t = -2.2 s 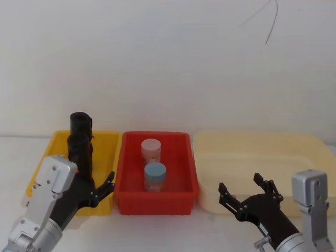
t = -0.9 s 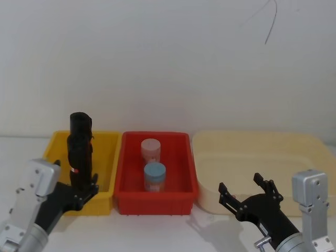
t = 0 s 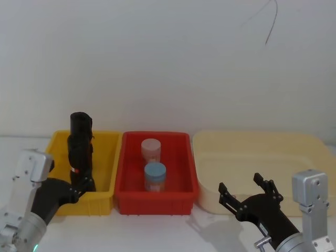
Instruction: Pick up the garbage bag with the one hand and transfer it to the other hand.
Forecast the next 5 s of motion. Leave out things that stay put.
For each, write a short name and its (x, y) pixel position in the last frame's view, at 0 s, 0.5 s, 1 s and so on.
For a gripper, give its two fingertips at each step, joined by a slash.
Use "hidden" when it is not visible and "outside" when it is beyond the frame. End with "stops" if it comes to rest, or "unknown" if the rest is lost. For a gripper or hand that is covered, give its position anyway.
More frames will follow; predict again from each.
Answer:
black garbage bag roll: (81, 163) (81, 163) (81, 163) (83, 163) (93, 151) (120, 126) (158, 117) (190, 125) (207, 138) (220, 148) (221, 150)
robot's left gripper: (56, 163)/(91, 173) (60, 158)/(93, 167) (66, 151)/(97, 159) (76, 147)/(94, 152) (89, 130)/(103, 134) (120, 104)/(132, 109) (161, 93)/(172, 99) (207, 108)/(217, 116) (224, 124)/(234, 133) (227, 128)/(236, 138) (228, 130)/(237, 139)
robot's right gripper: (220, 185)/(254, 175) (220, 185)/(254, 175) (221, 185)/(254, 175) (220, 185)/(254, 175) (220, 185)/(254, 175) (220, 185)/(254, 175) (220, 185)/(254, 175) (220, 185)/(254, 175) (220, 185)/(254, 175) (220, 185)/(254, 175) (216, 173)/(250, 160)

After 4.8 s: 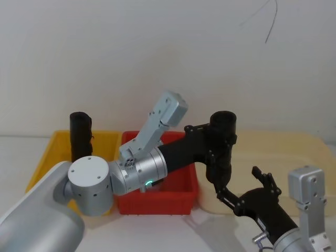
black garbage bag roll: (220, 150) (221, 150) (221, 150) (221, 150) (221, 150) (223, 148) (236, 146) (255, 149) (269, 157) (284, 166) (289, 170)
robot's left gripper: (228, 129)/(237, 139) (228, 130)/(237, 139) (228, 130)/(237, 140) (228, 130)/(237, 140) (228, 130)/(237, 140) (228, 129)/(238, 140) (223, 124)/(243, 146) (221, 123)/(245, 148) (221, 123)/(245, 148) (221, 123)/(245, 148) (217, 123)/(241, 148)
robot's right gripper: (218, 179)/(252, 168) (212, 166)/(246, 153) (203, 165)/(236, 151) (197, 160)/(228, 147) (202, 157)/(221, 149) (206, 153)/(224, 147) (215, 151)/(233, 145) (251, 152)/(268, 148) (288, 146)/(311, 142) (296, 127)/(328, 119) (279, 134)/(309, 123)

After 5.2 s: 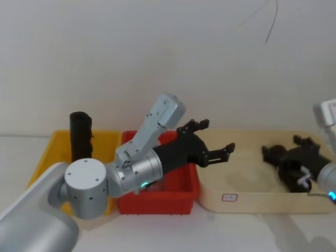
robot's left gripper: (210, 124)/(235, 148) (180, 125)/(206, 147) (143, 125)/(171, 145) (104, 130)/(134, 146) (85, 132)/(117, 147) (79, 132)/(112, 147) stops
robot's right gripper: (262, 149)/(291, 138) (225, 176)/(254, 164) (207, 182)/(235, 170) (196, 180)/(224, 168) (177, 181)/(205, 167) (157, 187)/(183, 170) (149, 181)/(175, 164) (148, 176)/(173, 160) (148, 174)/(172, 159) (143, 176)/(168, 161) (140, 180)/(162, 166)

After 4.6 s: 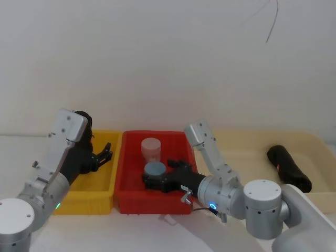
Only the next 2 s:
jar with blue lid: (155, 177) (154, 173) (154, 168) (166, 156) (183, 142)
robot's right gripper: (142, 177)/(166, 162) (141, 180)/(161, 167) (142, 172)/(158, 162) (149, 147)/(166, 139) (184, 135)/(202, 130)

